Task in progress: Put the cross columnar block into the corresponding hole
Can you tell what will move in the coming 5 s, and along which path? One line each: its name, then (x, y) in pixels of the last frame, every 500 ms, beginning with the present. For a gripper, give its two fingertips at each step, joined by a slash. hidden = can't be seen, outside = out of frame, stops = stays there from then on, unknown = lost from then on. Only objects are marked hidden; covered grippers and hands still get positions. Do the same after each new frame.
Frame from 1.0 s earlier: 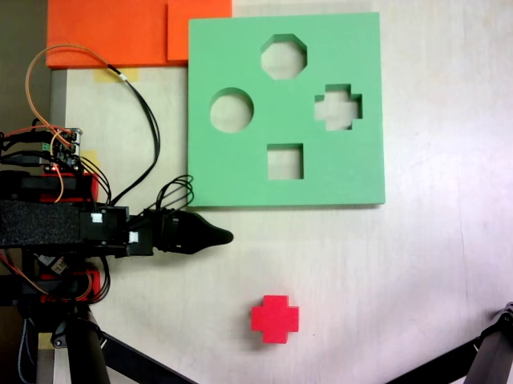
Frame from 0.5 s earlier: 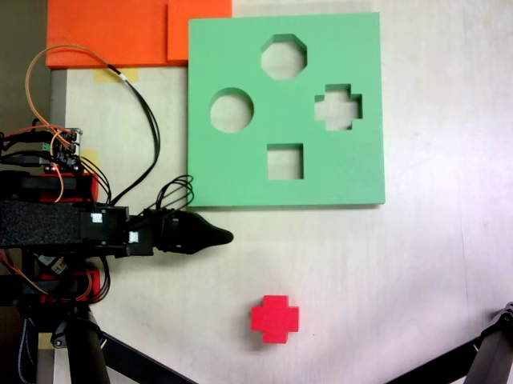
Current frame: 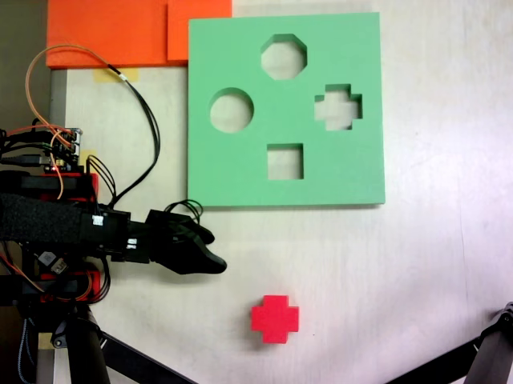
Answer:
red cross-shaped block: (275, 318) (275, 318) (275, 318) (275, 318) (275, 318) (276, 316) (269, 285) (259, 245) (271, 184) (312, 119) (332, 105)
black robot gripper: (213, 238)/(225, 266) (214, 241)/(213, 294) (241, 260)/(235, 331) (267, 285)/(261, 358) (273, 296)/(269, 367) (274, 297)/(271, 348) (264, 264)/(261, 311) (252, 224)/(247, 271) (263, 163)/(258, 209) (303, 100)/(298, 144) (322, 87)/(318, 130)

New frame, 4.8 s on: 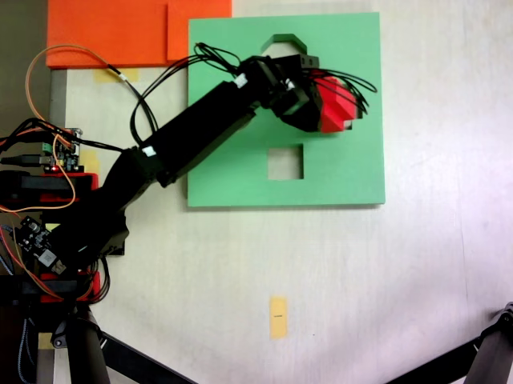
black robot gripper: (321, 87)/(317, 130) (324, 87)/(319, 130) (326, 85)/(321, 127) (328, 83)/(323, 125) (327, 84)/(322, 125) (329, 84)/(327, 130) (332, 85)/(332, 136) (308, 132)/(314, 176) (278, 190)/(290, 224) (259, 233)/(268, 245) (231, 240)/(233, 242)

